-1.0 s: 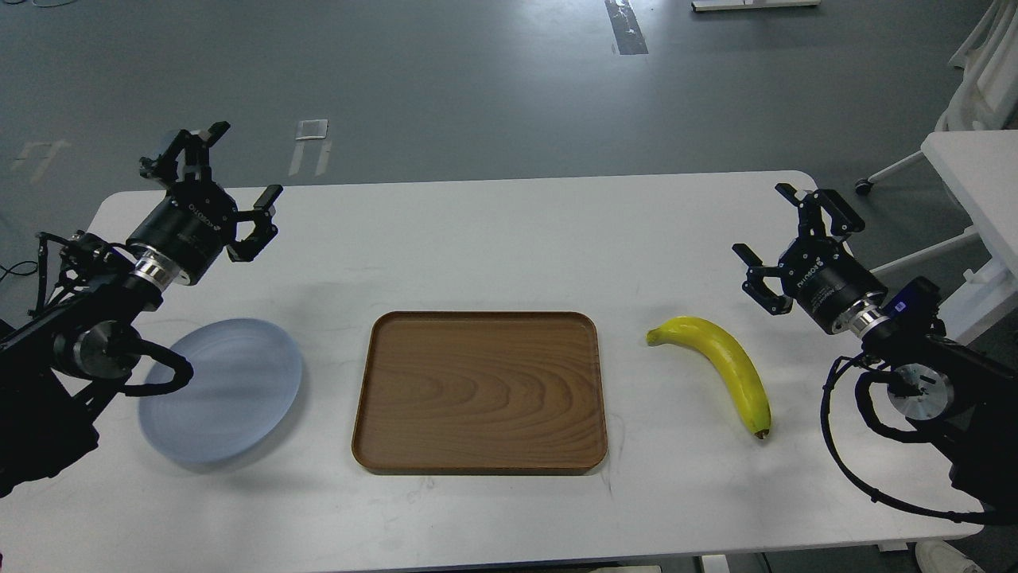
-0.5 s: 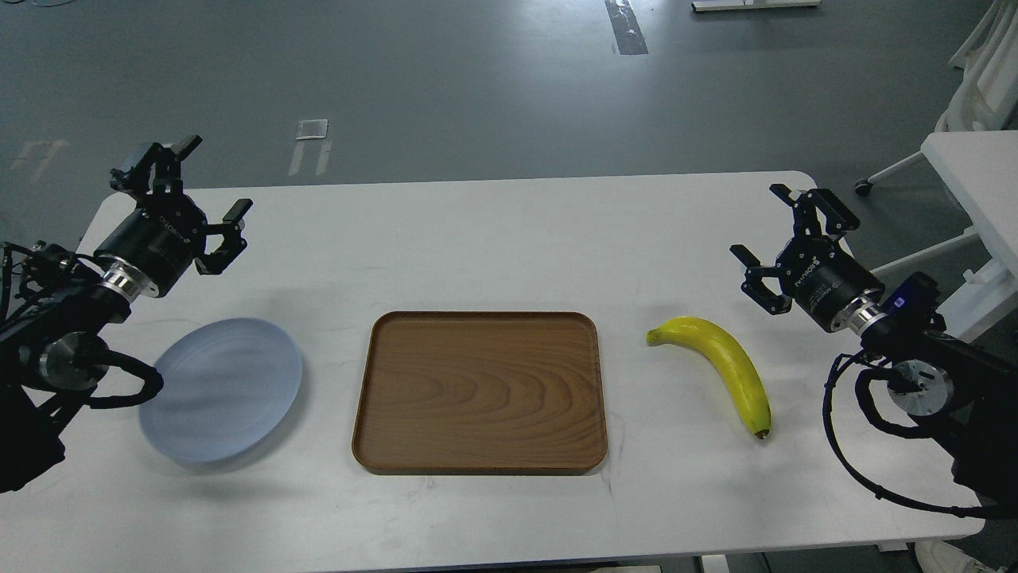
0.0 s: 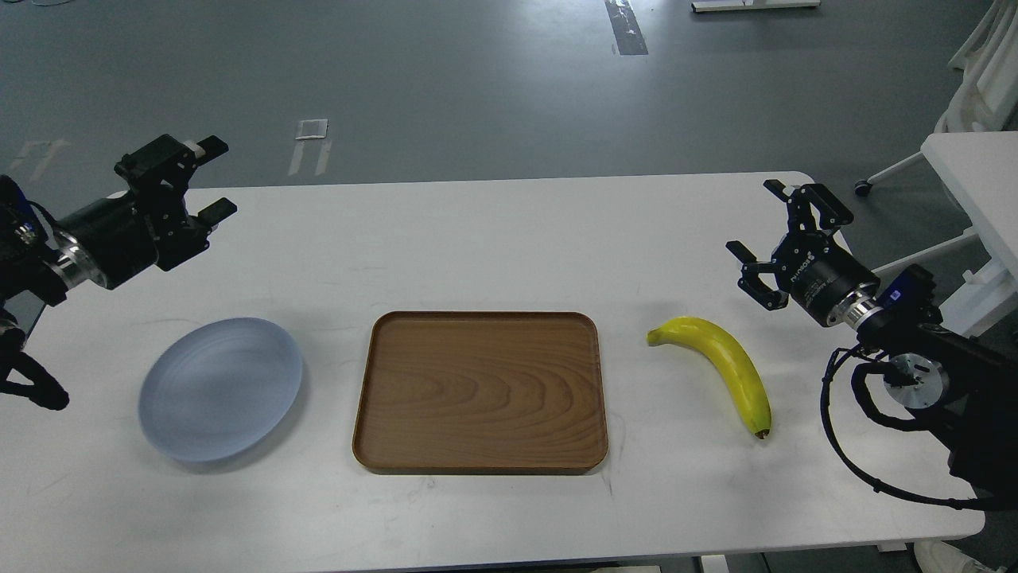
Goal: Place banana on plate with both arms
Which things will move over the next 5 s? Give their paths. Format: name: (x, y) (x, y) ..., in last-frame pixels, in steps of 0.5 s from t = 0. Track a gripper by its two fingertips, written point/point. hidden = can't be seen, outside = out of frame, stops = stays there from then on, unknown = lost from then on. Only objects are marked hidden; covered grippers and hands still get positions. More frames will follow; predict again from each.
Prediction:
light blue plate: (221, 390) (221, 390) (221, 390) (219, 392) (215, 396) (264, 371) (382, 308) (474, 330) (511, 369) (513, 376) (514, 378)
robot's left gripper: (213, 137)/(230, 195) (231, 275)/(185, 271) (196, 358)/(147, 350) (174, 379)/(128, 377) (154, 385)/(154, 385) (156, 369)/(156, 369) (257, 236)/(257, 236) (435, 287)/(435, 287) (471, 323)/(471, 323) (470, 331)/(467, 330) (486, 307)/(440, 293)

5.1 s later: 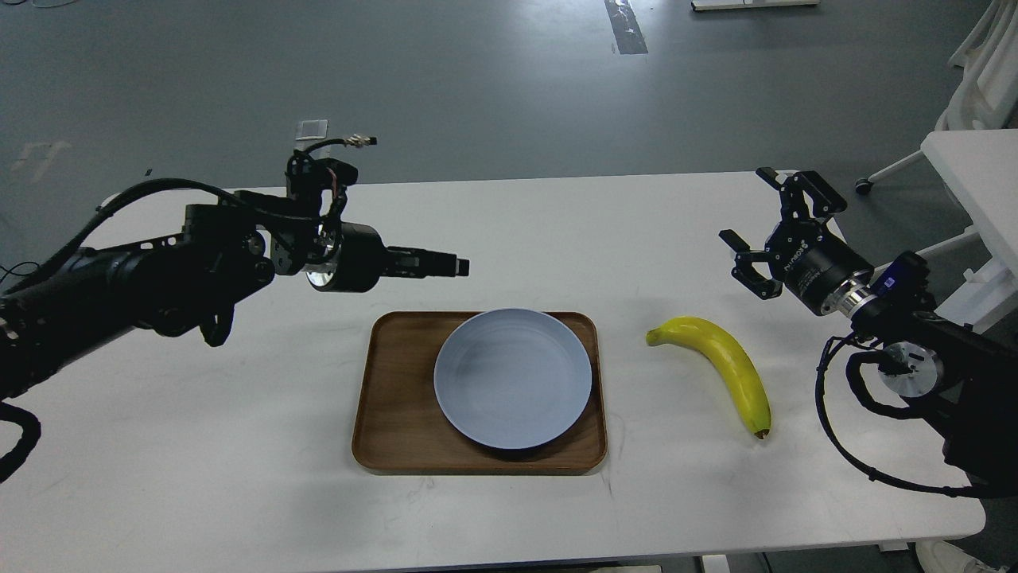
yellow banana: (724, 361) (724, 361) (724, 361) (724, 361) (724, 361) (724, 361) (725, 360) (725, 342) (607, 300) (529, 348) (525, 353)
robot's left gripper: (478, 283)/(431, 277) (313, 53)/(337, 121) (289, 145)/(325, 203) (279, 145)/(321, 201) (274, 145)/(317, 201) (270, 144)/(312, 201) (267, 146)/(309, 202) (267, 144)/(310, 201) (269, 137)/(312, 193) stops
robot's right gripper: (767, 168)/(729, 225) (755, 175)/(720, 233) (735, 177)/(711, 238) (677, 200)/(713, 224) (706, 341)/(750, 314) (710, 364)/(753, 336) (714, 373)/(727, 365) (734, 335)/(739, 332) (618, 296)/(624, 293) (529, 351)/(536, 347) (519, 357)/(537, 345)

